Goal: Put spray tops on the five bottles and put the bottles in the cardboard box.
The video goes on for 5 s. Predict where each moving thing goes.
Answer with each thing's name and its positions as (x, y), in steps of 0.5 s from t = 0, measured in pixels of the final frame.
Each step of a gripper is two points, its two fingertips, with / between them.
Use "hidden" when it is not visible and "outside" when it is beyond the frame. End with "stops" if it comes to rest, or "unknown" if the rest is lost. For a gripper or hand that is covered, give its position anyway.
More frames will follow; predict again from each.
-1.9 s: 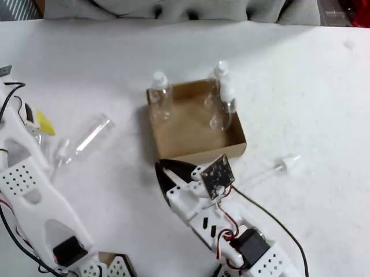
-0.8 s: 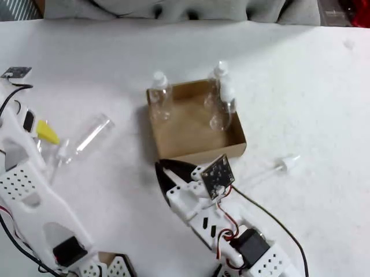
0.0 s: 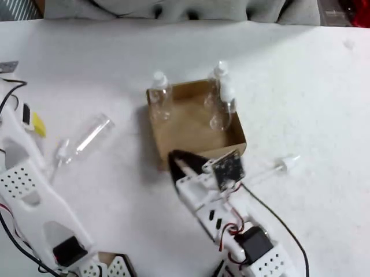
clear plastic bottle: (30, 145) (13, 134) (39, 145) (65, 157) (72, 169) (73, 171) (82, 165) (90, 159) (96, 139) (138, 137) (160, 149)
white spray top: (279, 167) hidden hidden (279, 167) (279, 167) (279, 167) (276, 168) (273, 168) (288, 114) (291, 80) (236, 58)
left gripper: (45, 137)/(22, 141) (24, 116)/(2, 121) (51, 130)/(27, 133) (78, 144)/(53, 145) (85, 159)/(60, 160) (87, 160)/(61, 162) (97, 158)/(69, 158) (107, 156)/(78, 153) (113, 132)/(80, 130) (152, 135)/(120, 126) (175, 153)/(145, 141)
right gripper: (169, 154)/(174, 151) (246, 130)/(251, 129) (268, 141)/(274, 141) (291, 152)/(297, 153) (286, 155)/(296, 159) (286, 157)/(294, 166) (283, 151)/(293, 158) (281, 145)/(292, 150) (283, 96)/(299, 102) (293, 64)/(314, 62) (225, 46)/(254, 32)

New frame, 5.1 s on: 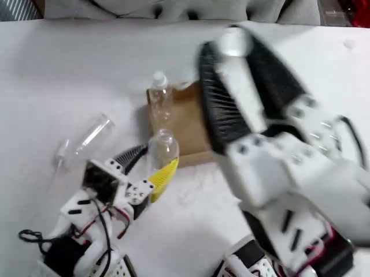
clear plastic bottle: (164, 152) (156, 147) (145, 138) (145, 138) (142, 141) (125, 156) (108, 171) (101, 176) (100, 175) stops
clear plastic bottle: (88, 138) (88, 138) (88, 138) (88, 138) (87, 138) (80, 137) (74, 136) stops
white spray top: (223, 54) (165, 65) (150, 62) (148, 65) (147, 71) (156, 84) (165, 96) hidden hidden hidden hidden
left gripper: (178, 158)/(149, 145) (171, 150)/(141, 139) (158, 138)/(128, 129) (158, 139)/(129, 129) (152, 139)/(125, 129) (124, 137)/(106, 131) (95, 136)/(86, 134) (73, 138)/(67, 137) (54, 142)/(48, 142) (36, 146)/(28, 146) (49, 150)/(41, 150)
right gripper: (207, 42)/(238, 26) (147, 54)/(168, 41) (133, 51)/(153, 39) (130, 53)/(151, 43) (132, 61)/(151, 53) (142, 76)/(161, 69) (152, 90)/(171, 86) (181, 111)/(199, 108) (225, 136)/(240, 135) (268, 161)/(281, 162) (287, 184)/(299, 187)

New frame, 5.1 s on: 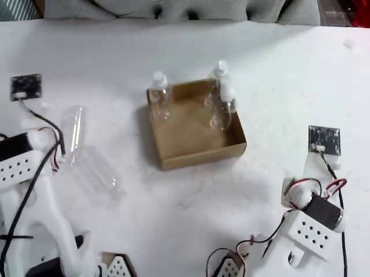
clear plastic bottle: (99, 174) (99, 174) (98, 175) (96, 177) (94, 178) (97, 181) (106, 185) (112, 188) (112, 188) (108, 185) (103, 175)
clear plastic bottle: (71, 136) (71, 136) (71, 136) (72, 136) (73, 136) (77, 136) (79, 137) stops
left gripper: (53, 151)/(45, 151) (70, 169)/(66, 160) (84, 185)/(83, 167) (95, 190)/(93, 167) (100, 193)/(96, 169) (109, 194)/(95, 172) (131, 195)/(98, 174) (140, 192)/(102, 174) (137, 187)/(103, 174) (127, 183)/(102, 172) (123, 171)/(99, 159)

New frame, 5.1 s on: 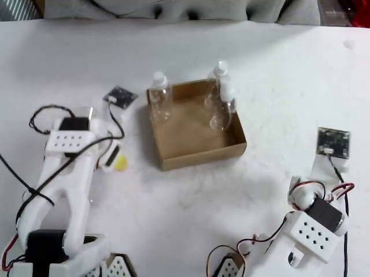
clear plastic bottle: (102, 173) (123, 170) (122, 157) (120, 145) (120, 134) (127, 125) stops
white spray top: hidden hidden hidden (229, 63) (181, 37) (135, 21) (130, 35) (128, 66) (132, 86) (134, 92) (133, 94)
left gripper: (123, 168)/(98, 156) (148, 159)/(119, 145) (145, 148)/(114, 135) (143, 136)/(108, 123) (145, 118)/(108, 107) (150, 110)/(114, 100) (150, 110)/(114, 100) (150, 110)/(115, 100) stops
right gripper: (295, 186)/(306, 189) (285, 151)/(298, 154) (261, 88)/(281, 92) (233, 35)/(262, 37) (172, 18)/(207, 14) (118, 7)/(146, 3) (113, 24)/(138, 18) (115, 57)/(136, 51) (116, 81)/(144, 69) (136, 70)/(165, 59) (153, 62)/(173, 56)

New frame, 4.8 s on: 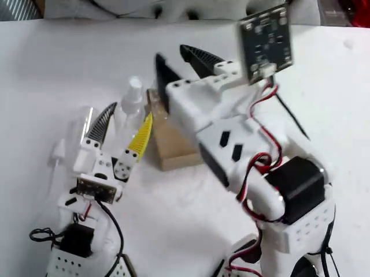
clear plastic bottle: (129, 125) (129, 125) (129, 125) (130, 119) (132, 113) (138, 108) (159, 119) (163, 129) (161, 127) (161, 119) (161, 115)
white spray top: (134, 93) (131, 96) (128, 98) (127, 88) (125, 79) (131, 71) (155, 83) (154, 102) (149, 106) (149, 99) (151, 94)
left gripper: (151, 112)/(117, 102) (151, 112)/(117, 102) (151, 112)/(116, 102) (151, 104)/(116, 97) (151, 96)/(117, 91) (156, 91)/(123, 87) (177, 105)/(144, 96) (180, 118)/(145, 108) (177, 116)/(142, 108) (176, 108)/(143, 103) (175, 104)/(144, 100)
right gripper: (158, 54)/(182, 46) (145, 74)/(161, 70) (154, 76)/(170, 72) (157, 107)/(169, 103) (161, 138)/(169, 135) (159, 161)/(163, 158) (150, 161)/(154, 158) (157, 160)/(162, 156) (166, 159)/(171, 155) (174, 159)/(179, 156) (178, 160)/(183, 157)

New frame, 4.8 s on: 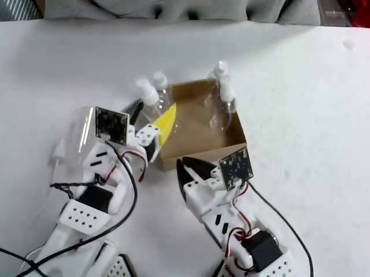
clear plastic bottle: (161, 115) (160, 116) (160, 118) (161, 120) (161, 121) (161, 122) (161, 124) (161, 125) (165, 130) stops
white spray top: (149, 95) (153, 93) (155, 95) (156, 97) (156, 98) (157, 99) (158, 102) (158, 104) (172, 111) (165, 108) (167, 109)
left gripper: (175, 103)/(143, 99) (176, 105)/(145, 100) (176, 107)/(146, 102) (176, 110)/(147, 105) (176, 111)/(147, 106) (176, 112)/(148, 107) (176, 115)/(148, 110) (176, 117)/(148, 111) (186, 130)/(147, 114) (186, 130)/(147, 114) (177, 129)/(137, 113)

